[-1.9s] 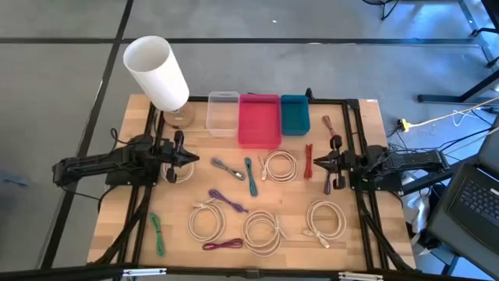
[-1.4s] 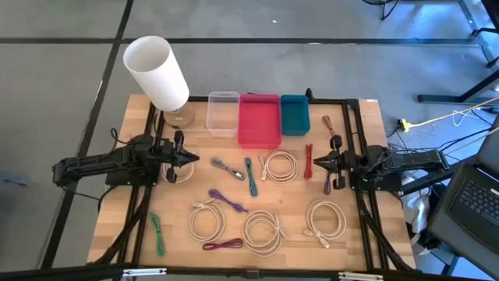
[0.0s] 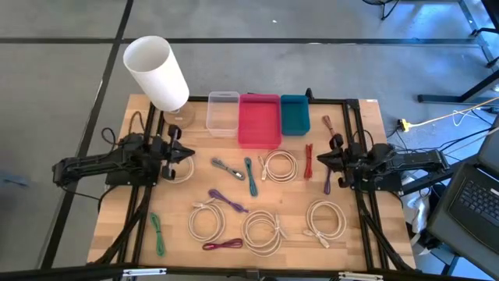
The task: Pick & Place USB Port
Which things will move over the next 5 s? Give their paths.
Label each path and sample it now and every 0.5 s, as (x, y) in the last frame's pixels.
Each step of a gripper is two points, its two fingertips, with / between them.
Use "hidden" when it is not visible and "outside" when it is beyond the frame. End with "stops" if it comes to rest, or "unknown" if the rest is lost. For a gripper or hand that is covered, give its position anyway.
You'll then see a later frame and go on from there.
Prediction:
pink bundled cable: (332, 132) (332, 132) (332, 132) (332, 132) (332, 132) (332, 132) (332, 132) (332, 132) (332, 132) (333, 131) (321, 121)
robot's left gripper: (195, 152)/(195, 152) (190, 134)/(190, 134) (193, 135)/(193, 135) (195, 136)/(195, 136) (195, 136)/(195, 136) (195, 136)/(195, 136) (195, 138)/(195, 138) (195, 140)/(195, 140) stops
robot's right gripper: (318, 158)/(318, 156) (313, 134)/(314, 132) (337, 130)/(339, 129) (334, 126)/(336, 125) (329, 130)/(336, 127) (327, 127)/(334, 125) (329, 128)/(334, 125) (329, 131)/(334, 129) (329, 132)/(335, 131) (332, 131)/(333, 131) (338, 125)/(338, 125)

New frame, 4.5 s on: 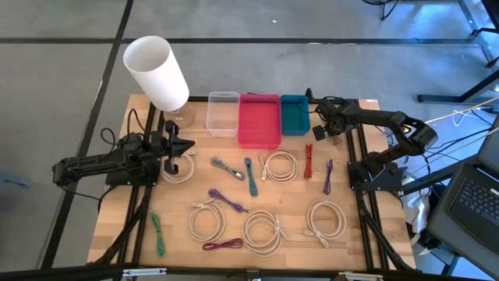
pink bundled cable: (333, 131) (321, 121) (308, 110) (298, 106) (293, 110) (290, 113) (288, 115) stops
robot's right gripper: (332, 131)/(333, 131) (338, 125)/(338, 125) (314, 111)/(314, 111) (295, 107)/(295, 107) (293, 112)/(293, 112) (290, 114)/(290, 114) (287, 119)/(287, 119) (285, 118)/(287, 118) (285, 113)/(293, 111) (282, 147)/(287, 142) (286, 176)/(289, 169)

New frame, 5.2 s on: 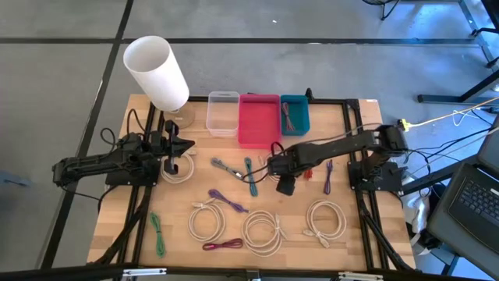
white coiled cable: (279, 166) (279, 166) (279, 166) (281, 163) (280, 127) (264, 105) (262, 109) (261, 112) (260, 115) stops
robot's right gripper: (285, 178)/(287, 171) (277, 183)/(279, 176) (278, 182)/(278, 180) (284, 176)/(285, 176) (274, 145)/(274, 144) (259, 121)/(259, 121) (255, 116)/(256, 116) (256, 125)/(256, 125) (253, 127)/(253, 126) (252, 128)/(254, 125) (250, 119)/(253, 113)

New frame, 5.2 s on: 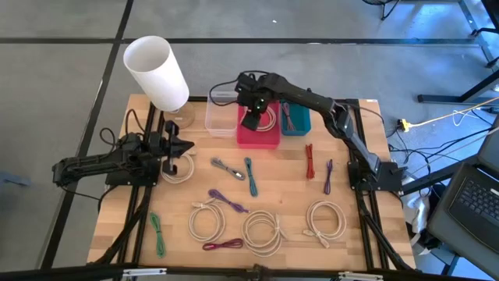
grey bundled USB cable: (228, 169) (228, 169) (228, 169) (228, 169) (228, 169) (228, 169) (228, 169) (228, 169) (226, 167) (224, 163) (229, 127)
robot's left gripper: (195, 145)/(195, 145) (196, 149)/(196, 150) (198, 159)/(198, 159) (204, 159)/(204, 162) (221, 155)/(220, 162) (223, 163)/(220, 170) (225, 163)/(223, 169) (224, 162)/(222, 168) (217, 160)/(215, 165) (214, 164)/(214, 165) (243, 153)/(243, 153)
robot's right gripper: (251, 119)/(254, 113) (262, 144)/(264, 135) (282, 164)/(285, 155) (295, 177)/(301, 170) (300, 177)/(305, 171) stops

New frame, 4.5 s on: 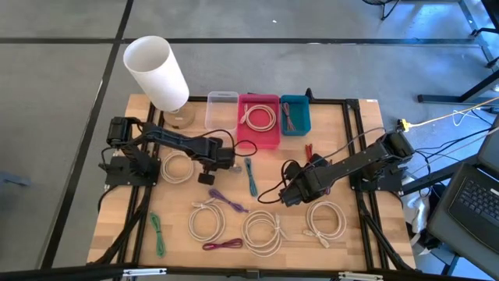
grey bundled USB cable: (224, 163) (229, 127) (235, 91) (233, 92) (229, 102) (226, 109) (225, 112) (225, 112) (226, 114) stops
robot's left gripper: (214, 164)/(214, 165) (243, 153)/(243, 153) (241, 99)/(241, 100) (224, 91)/(224, 91) (224, 110)/(224, 111) (222, 119)/(223, 119) (225, 122)/(226, 122) (224, 121)/(224, 121) (223, 123)/(224, 123) (222, 123)/(227, 123) (225, 105)/(231, 106)

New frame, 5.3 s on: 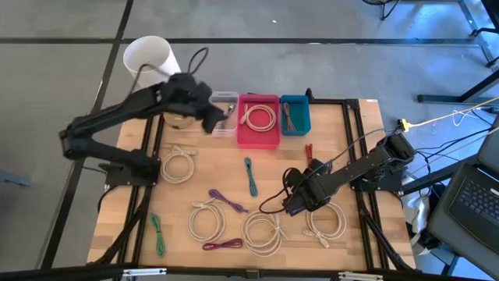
red bundled cable: (310, 161) (310, 161) (310, 161) (311, 161) (308, 160) (304, 155) (300, 131) (296, 108) (295, 109) (292, 111) (291, 115)
robot's left gripper: (223, 114)/(226, 120) (204, 153)/(205, 161) (201, 170)/(202, 178) (202, 169)/(203, 177) (204, 158)/(206, 165) (209, 146)/(213, 153) (215, 135)/(219, 141) (217, 130)/(221, 136) stops
robot's right gripper: (297, 183)/(302, 176) (307, 163)/(313, 158) (306, 165)/(312, 163) (308, 164)/(314, 163) (309, 163)/(312, 162) (299, 148)/(300, 148) (299, 109)/(301, 109) (295, 108)/(296, 108) (293, 110)/(294, 110) (291, 112)/(292, 112) (289, 117)/(290, 117)

